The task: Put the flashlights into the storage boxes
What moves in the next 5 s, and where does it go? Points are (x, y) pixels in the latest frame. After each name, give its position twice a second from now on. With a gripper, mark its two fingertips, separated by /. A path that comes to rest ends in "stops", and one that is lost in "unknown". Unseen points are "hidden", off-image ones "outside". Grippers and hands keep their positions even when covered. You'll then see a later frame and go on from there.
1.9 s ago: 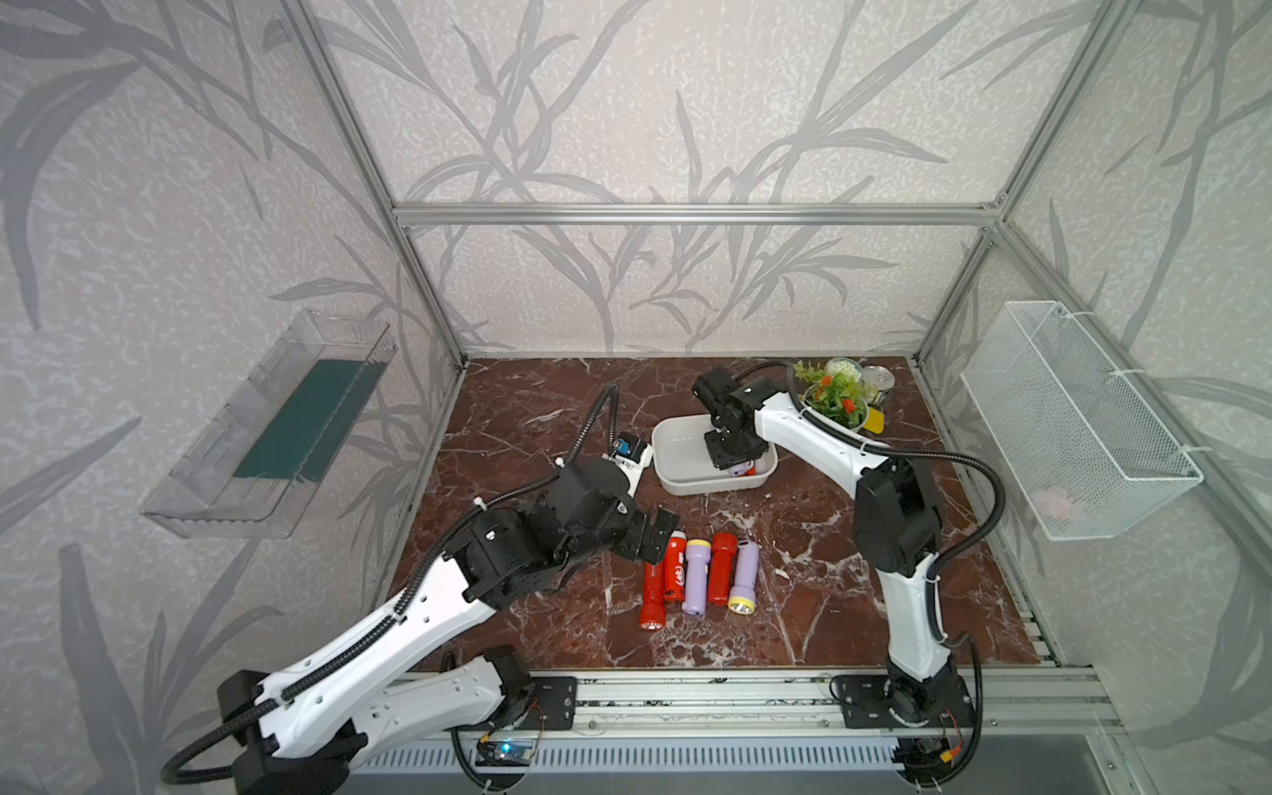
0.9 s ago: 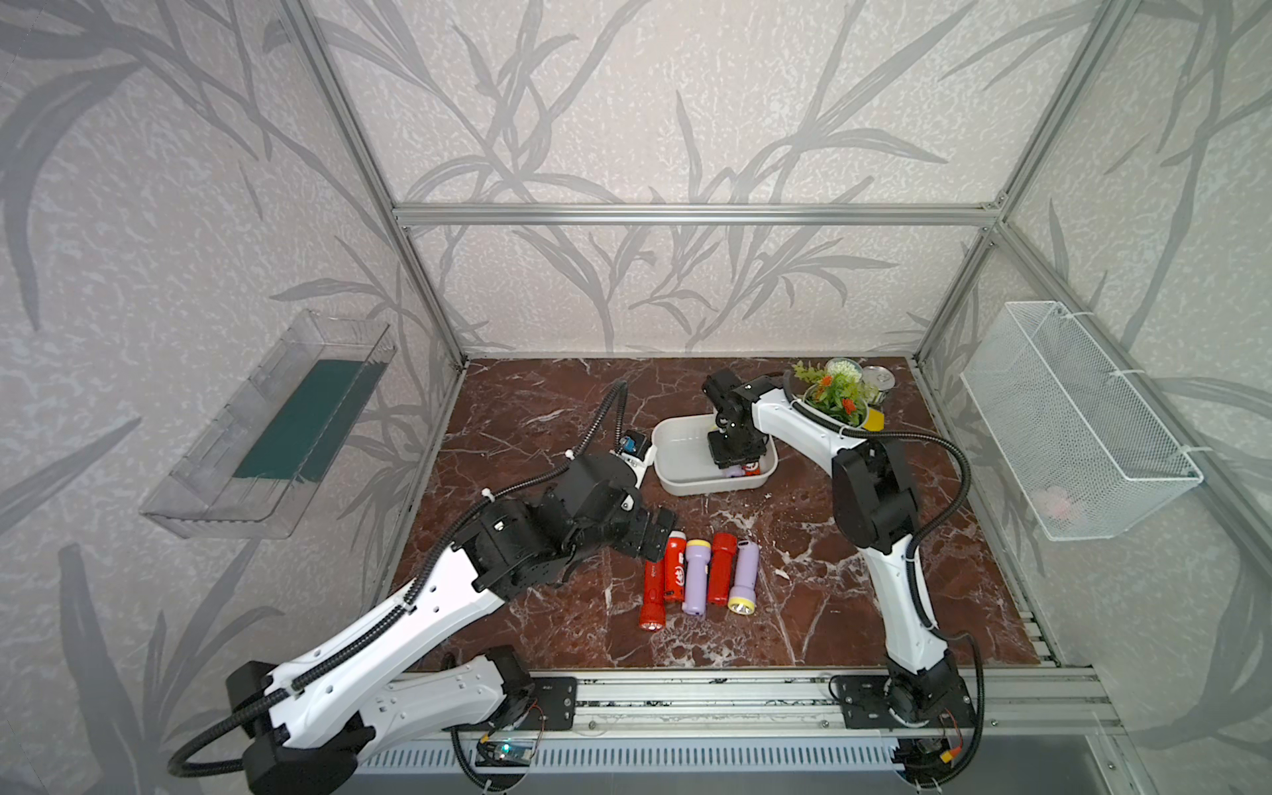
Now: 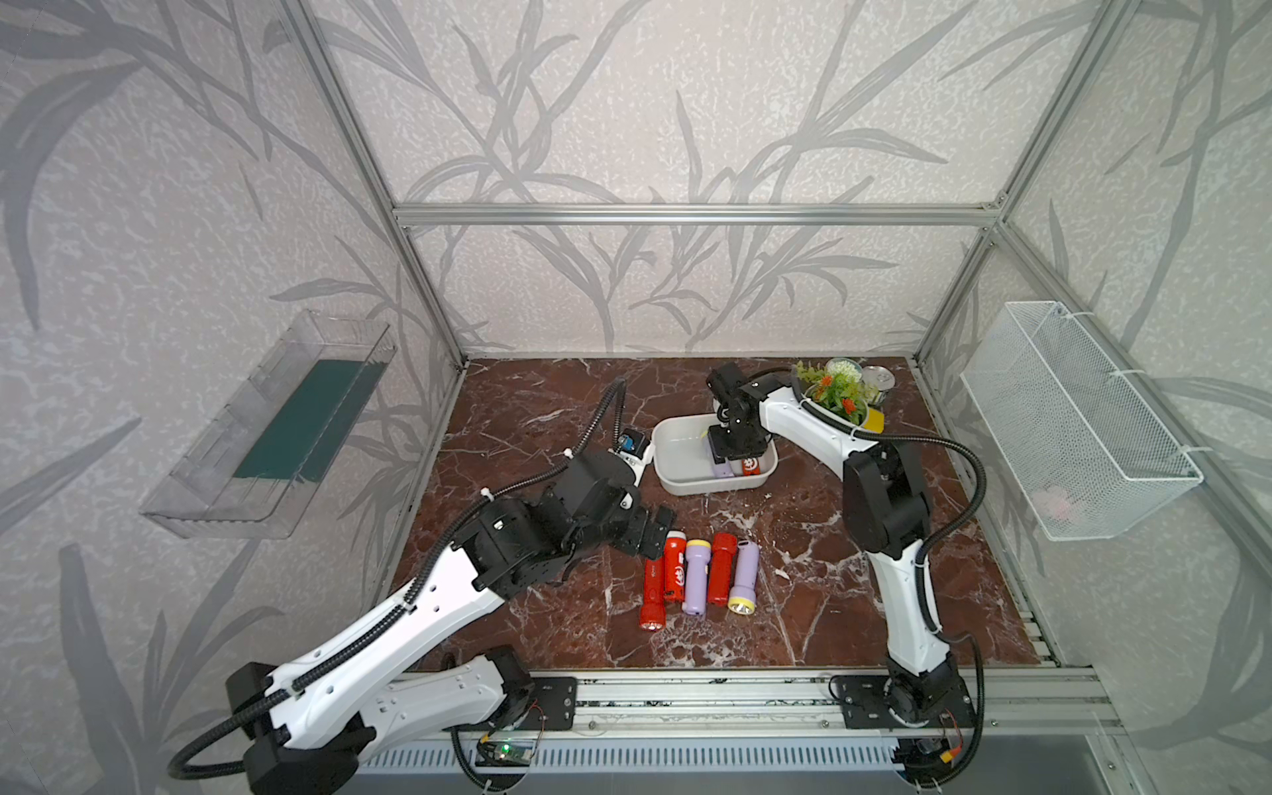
plain red flashlight: (654, 590) (654, 590) (654, 590) (654, 590) (654, 590) (654, 590) (648, 592) (643, 592) (640, 579) (653, 538) (683, 489)
robot's left gripper: (620, 491)/(674, 516) (616, 514)/(669, 534) (609, 550)/(661, 562) (607, 575)/(653, 581) (612, 585)/(656, 591) (616, 591)/(656, 596) (620, 595)/(655, 600) (627, 594)/(652, 598) (627, 583)/(647, 586) (641, 531)/(662, 536) (679, 480)/(700, 485)
robot's right gripper: (715, 458)/(739, 455) (725, 457)/(769, 450) (751, 531)/(798, 518) (763, 584)/(806, 565) (763, 593)/(806, 573) (759, 594)/(801, 574) (754, 591)/(795, 570) (754, 591)/(795, 569) (753, 591)/(795, 570) (754, 589)/(796, 567) (764, 574)/(805, 550)

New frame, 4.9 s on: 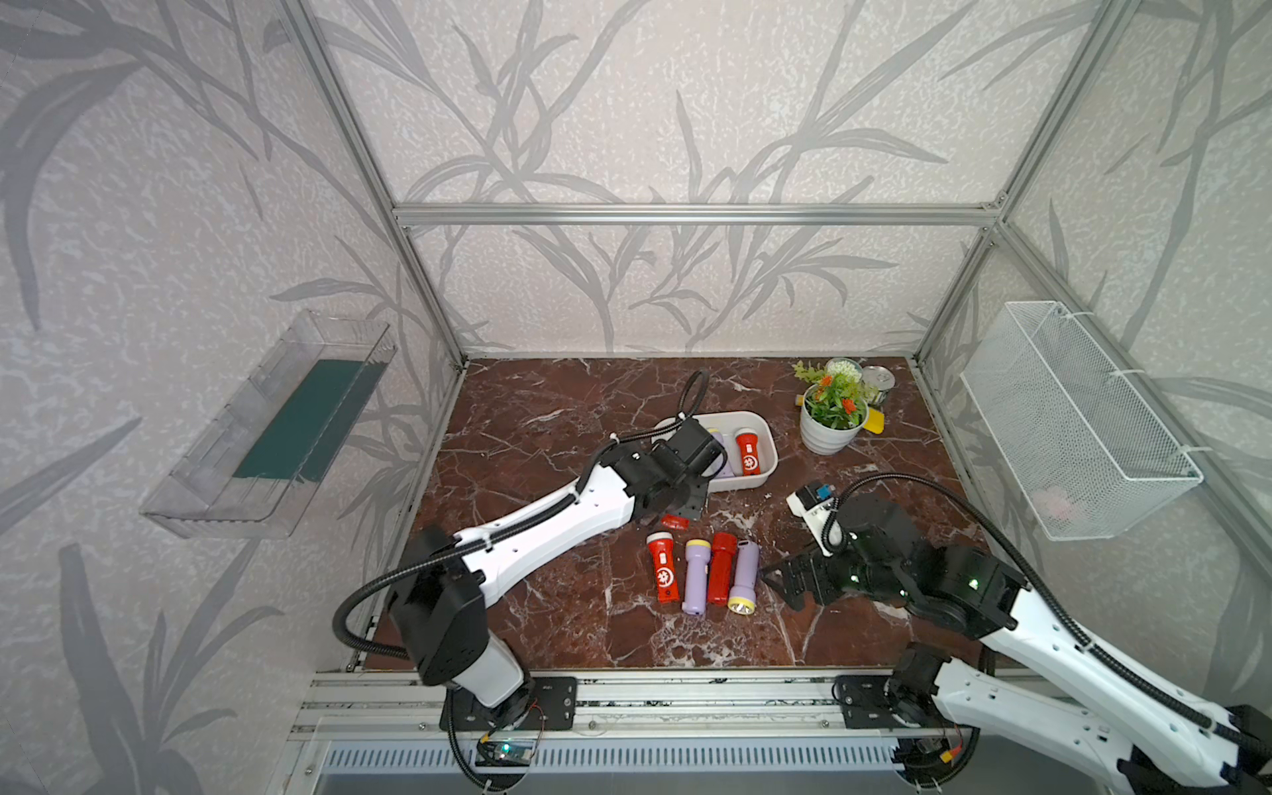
plain red flashlight: (680, 497) (694, 459) (698, 446) (696, 449) stops
robot's left gripper: (672, 490)/(692, 495) (693, 447)/(712, 450) (691, 448)/(708, 451) (692, 446)/(709, 447) (691, 450)/(713, 453) (692, 452)/(716, 454) (665, 454)/(696, 457) (621, 529)/(656, 532) (628, 551)/(663, 554) (637, 565)/(680, 568) (635, 569)/(681, 572)
robot's right gripper: (761, 575)/(802, 552) (770, 574)/(813, 550) (770, 562)/(815, 538) (762, 552)/(808, 527) (755, 540)/(802, 515) (758, 538)/(806, 515) (761, 549)/(809, 531) (747, 549)/(794, 532) (743, 571)/(787, 552) stops

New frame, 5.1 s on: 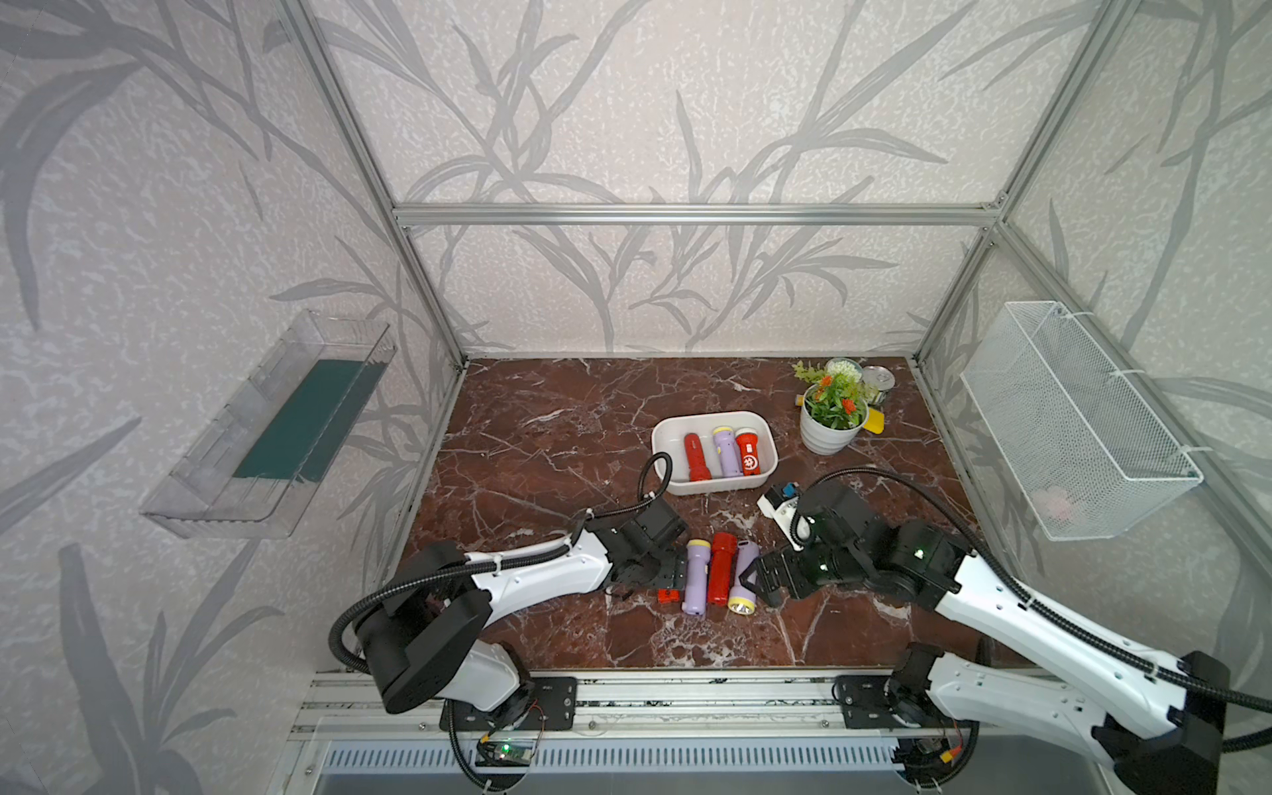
red flashlight with white logo: (666, 568) (662, 567) (657, 566) (656, 551) (664, 486) (678, 447) (678, 451) stops
robot's left gripper: (637, 569)/(681, 572) (645, 563)/(679, 565) (649, 566)/(670, 568) (646, 552)/(665, 554) (651, 473)/(670, 475) (671, 443)/(689, 445) (673, 445)/(689, 446) (671, 455)/(688, 456) (670, 451)/(695, 452) (671, 445)/(701, 448) (636, 525)/(673, 531)
robot's right gripper: (741, 581)/(783, 559) (742, 581)/(782, 558) (743, 582)/(784, 559) (743, 582)/(784, 559) (747, 579)/(789, 556) (750, 560)/(793, 535) (733, 530)/(778, 504) (734, 529)/(779, 503) (739, 531)/(785, 505) (749, 555)/(795, 532) (762, 579)/(811, 561)

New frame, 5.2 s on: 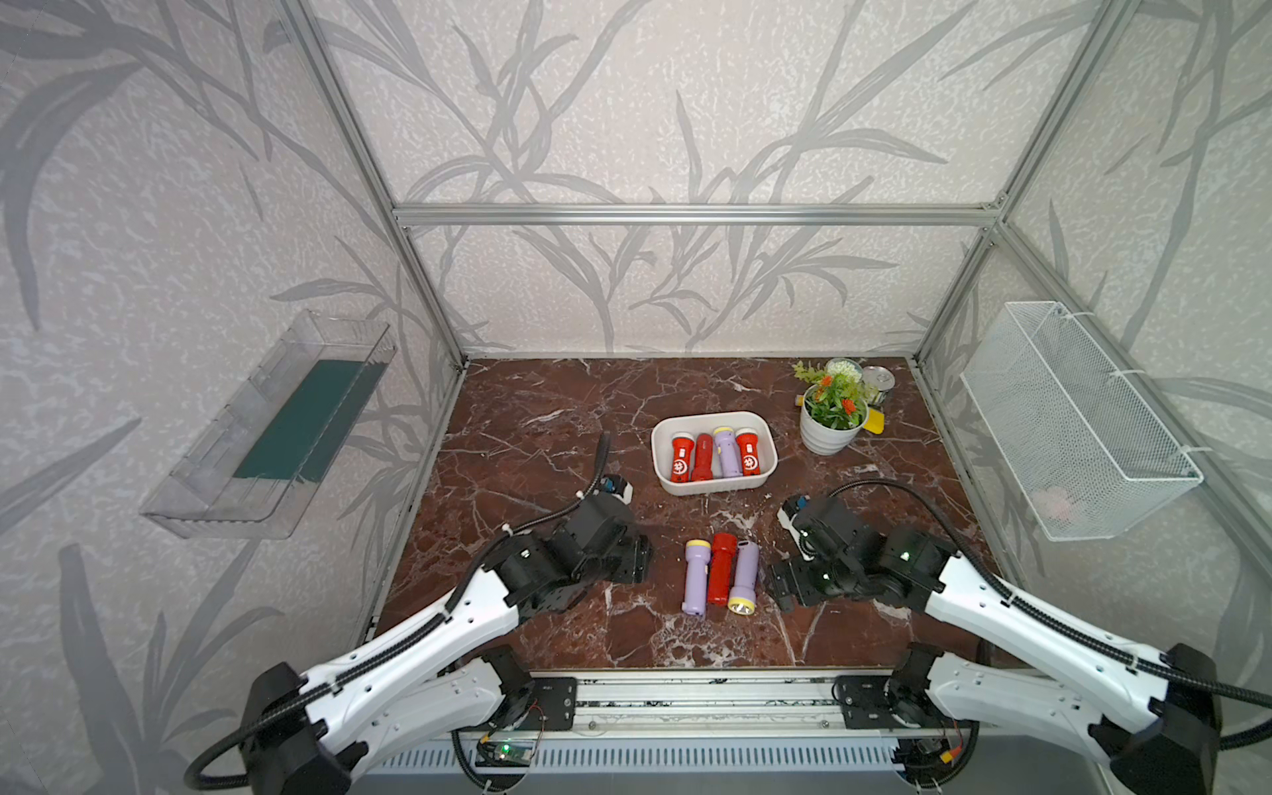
purple flashlight: (745, 578) (745, 578) (744, 575) (748, 574) (745, 555) (735, 515) (722, 458) (723, 449) (712, 453) stops
robot's left gripper: (616, 544)/(653, 550) (587, 552)/(625, 557) (580, 551)/(619, 557) (577, 548)/(618, 556) (585, 543)/(628, 551) (597, 537)/(640, 546) (611, 535)/(653, 544) (618, 533)/(659, 542) (625, 527)/(667, 536) (631, 537)/(671, 544) (644, 552)/(683, 558)
robot's right gripper: (765, 587)/(812, 573) (753, 590)/(791, 582) (732, 585)/(767, 578) (736, 584)/(757, 580) (738, 571)/(758, 567) (724, 522)/(744, 518) (702, 462)/(720, 461) (705, 449)/(722, 449) (701, 449)/(725, 450) (734, 457)/(762, 456) (761, 546)/(790, 539)

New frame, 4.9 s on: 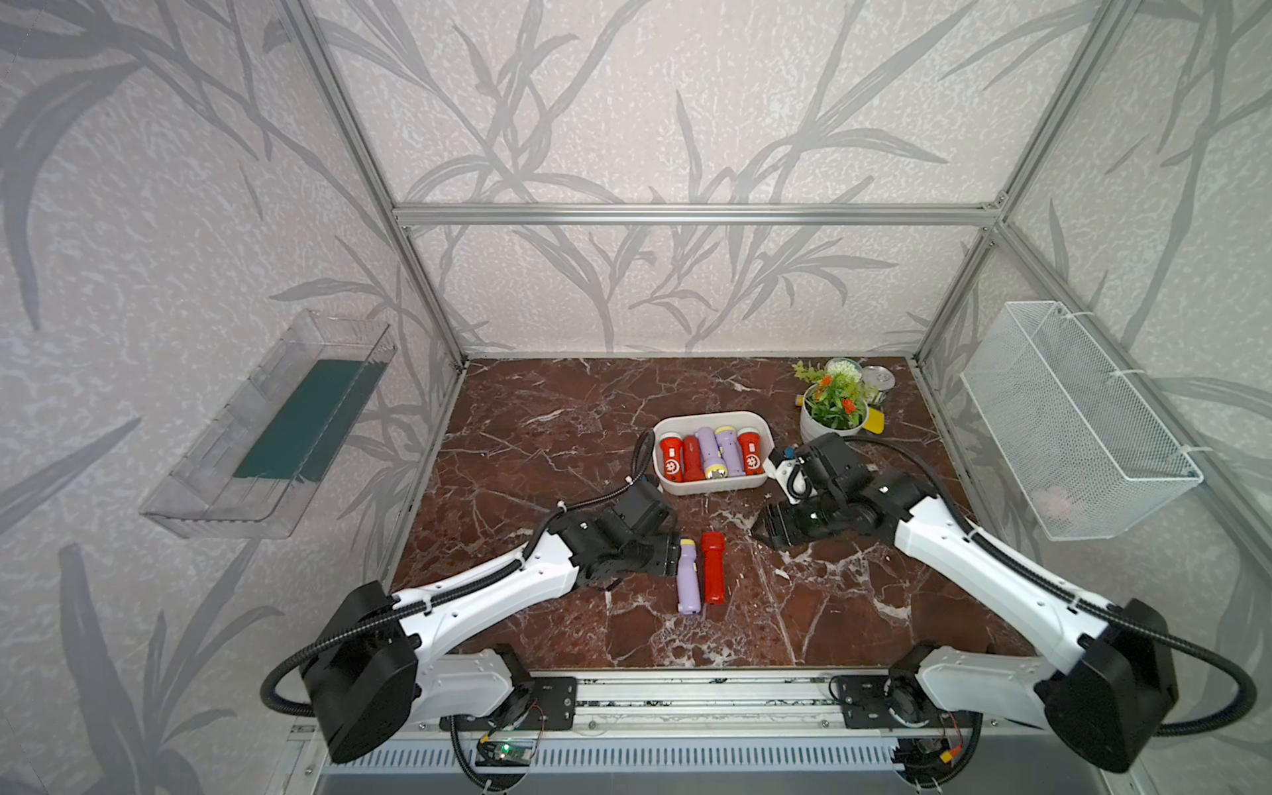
purple flashlight: (686, 576) (688, 576) (690, 576) (690, 576) (686, 576) (680, 576) (682, 547) (688, 494) (691, 454) stops
robot's left gripper: (641, 548)/(679, 553) (652, 560)/(691, 567) (654, 570)/(694, 578) (658, 572)/(697, 580) (666, 571)/(694, 577) (668, 574)/(687, 578) (671, 540)/(691, 545) (676, 480)/(697, 486) (686, 448)/(705, 452) stops
robot's right gripper: (753, 533)/(781, 527) (782, 571)/(816, 561) (784, 585)/(826, 571) (788, 588)/(829, 574) (788, 589)/(829, 574) (789, 589)/(829, 574) (788, 587)/(828, 573) (786, 584)/(826, 569) (781, 564)/(822, 549) (750, 508)/(795, 493) (729, 476)/(773, 465)

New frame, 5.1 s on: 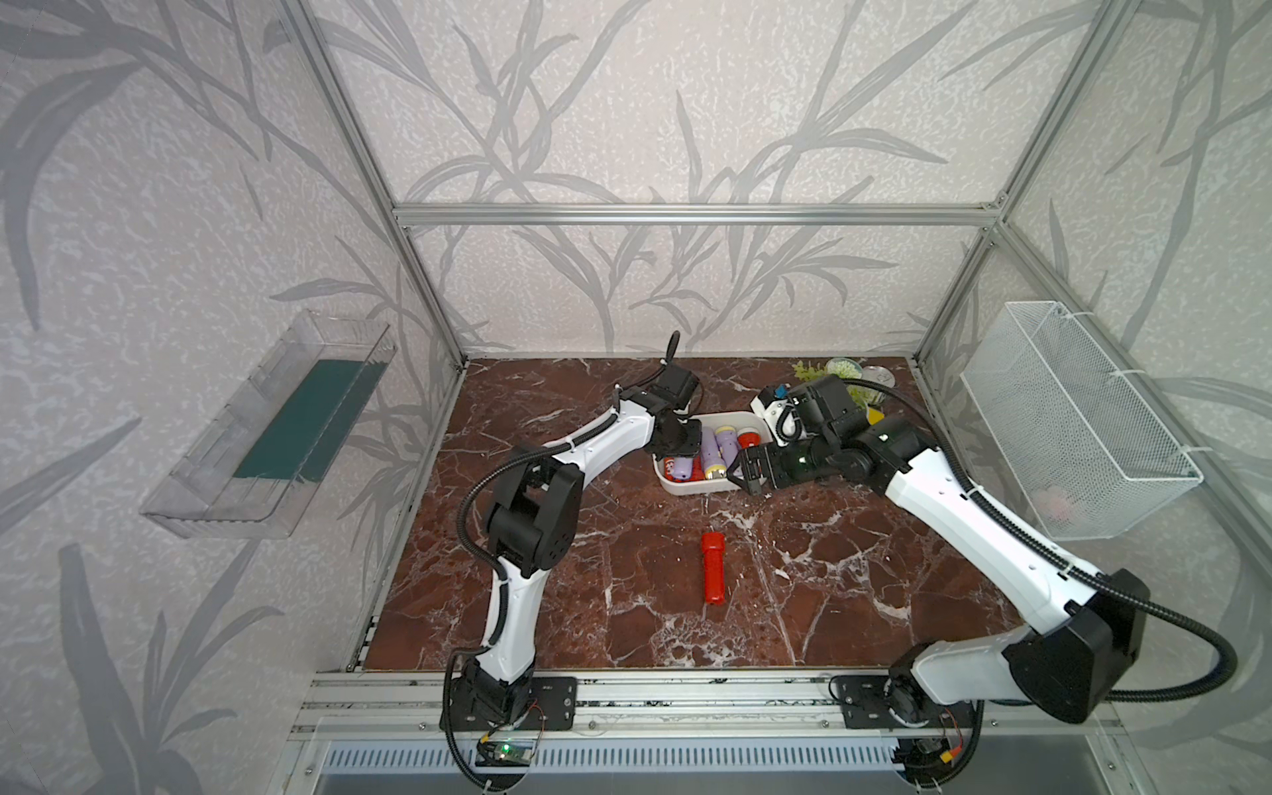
plain red flashlight: (713, 566) (713, 566) (713, 566) (713, 566) (713, 566) (713, 566) (713, 566) (713, 566) (715, 566) (718, 550) (720, 508)
robot's left gripper: (680, 448)/(697, 448) (680, 449)/(696, 449) (676, 450)/(702, 450) (663, 450)/(694, 452) (634, 535)/(665, 540) (614, 564)/(645, 567) (596, 577)/(643, 580) (591, 573)/(640, 576) (589, 569)/(638, 572) (588, 564)/(638, 567) (591, 558)/(641, 563)
robot's right gripper: (728, 474)/(773, 464) (732, 471)/(776, 462) (738, 475)/(782, 465) (752, 508)/(796, 499) (752, 546)/(797, 536) (746, 573)/(789, 563) (723, 575)/(763, 565) (702, 568)/(733, 561) (698, 572)/(723, 565) (701, 568)/(720, 563) (694, 522)/(714, 516)

